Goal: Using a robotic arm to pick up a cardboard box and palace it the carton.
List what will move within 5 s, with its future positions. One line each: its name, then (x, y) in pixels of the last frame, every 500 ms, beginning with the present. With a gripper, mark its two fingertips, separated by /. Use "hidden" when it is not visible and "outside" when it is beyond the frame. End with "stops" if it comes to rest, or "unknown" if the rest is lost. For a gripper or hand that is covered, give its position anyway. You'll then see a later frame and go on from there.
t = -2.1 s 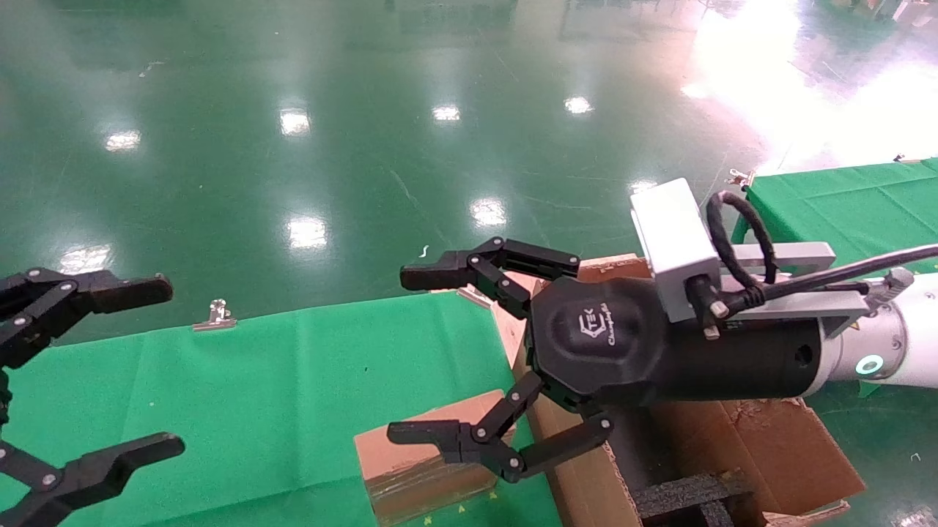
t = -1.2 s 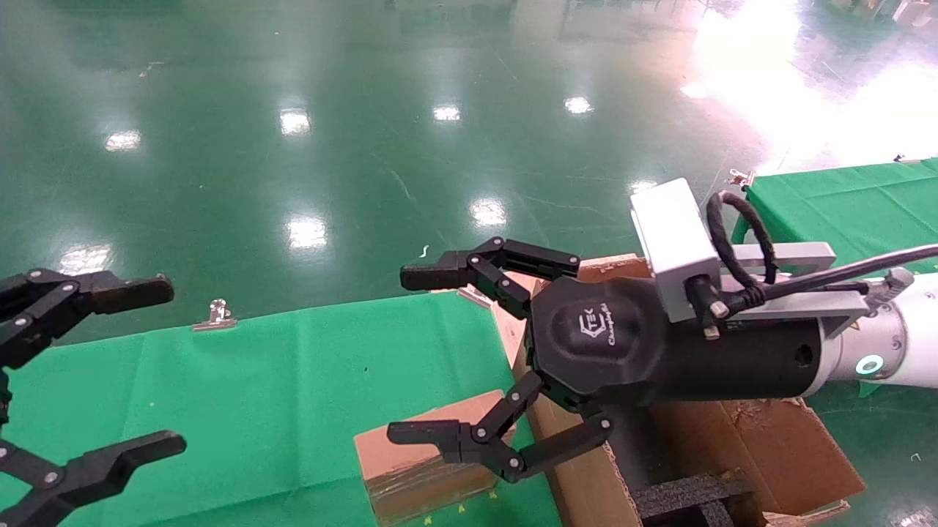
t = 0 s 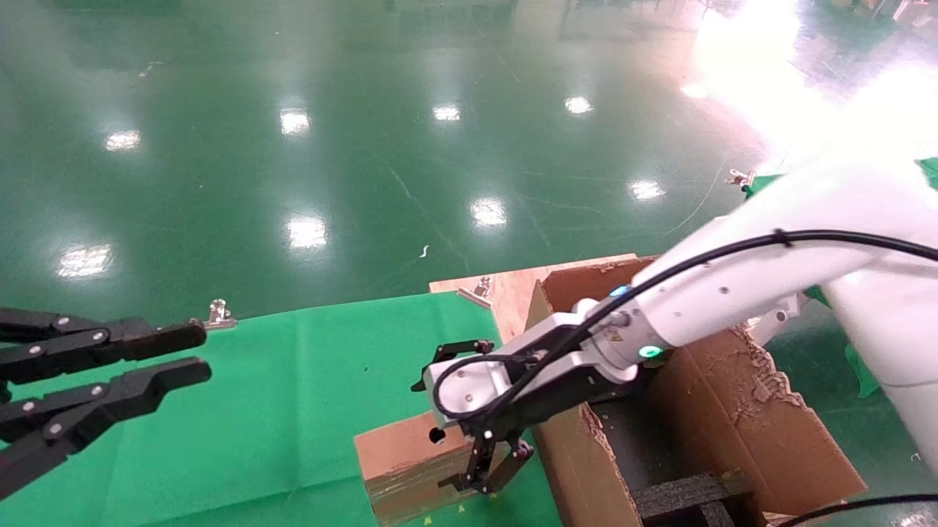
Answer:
small cardboard box: (434, 457) (434, 457) (434, 457) (434, 458) (436, 454) (447, 396) (468, 270) (577, 223) (713, 293) (738, 316) (742, 328)
robot's left gripper: (131, 379)/(127, 341) (132, 364)/(131, 354) (132, 367)/(130, 350) (128, 392)/(121, 330) (111, 427)/(100, 309) (101, 441)/(89, 302) stops
robot's right gripper: (446, 472)/(423, 398) (459, 464)/(431, 398) (459, 462)/(431, 399) (451, 457)/(431, 409) (444, 446)/(433, 418) (451, 359)/(443, 332) (486, 236)/(481, 206) (597, 219)/(596, 195) (738, 285)/(740, 267) (757, 309)/(761, 294) (751, 313)/(761, 306)

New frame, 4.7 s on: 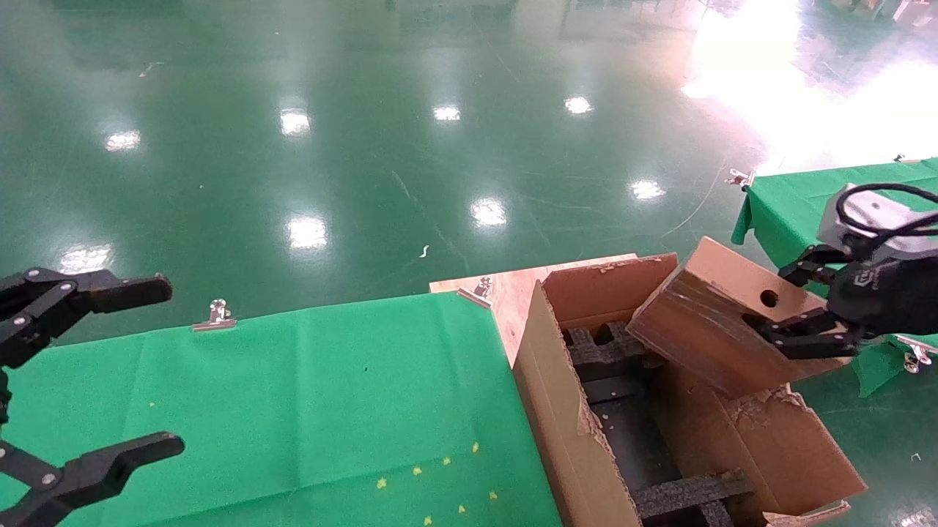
small cardboard box: (737, 318) (745, 334) (751, 350) (747, 369) (732, 383) (716, 392) (704, 401) (695, 408) (692, 410) (691, 409) (693, 418)
robot's right gripper: (753, 309)/(759, 297) (750, 316)/(760, 310) (753, 323)/(764, 319) (750, 346)/(760, 343) (730, 357)/(740, 354) (712, 370)/(721, 367) (698, 383)/(706, 380) (686, 397)/(694, 394) (683, 401)/(691, 399) (681, 397)/(696, 391) (675, 376)/(705, 365)

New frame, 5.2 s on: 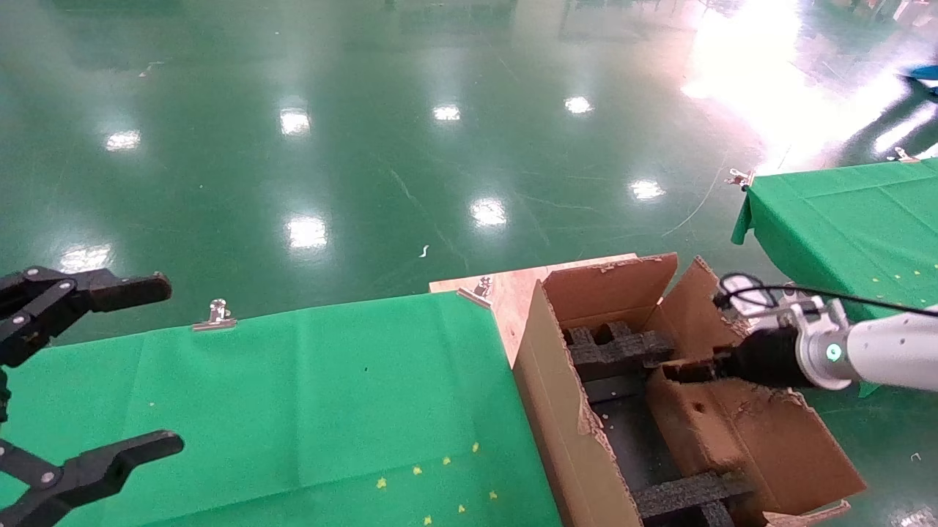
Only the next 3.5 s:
robot's right gripper: (671, 353)/(706, 339) (630, 275)/(670, 255) (591, 253)/(630, 228) (567, 263)/(603, 236) (501, 288)/(532, 249) (446, 318)/(470, 260) (413, 362)/(427, 272) (412, 409)/(416, 285)

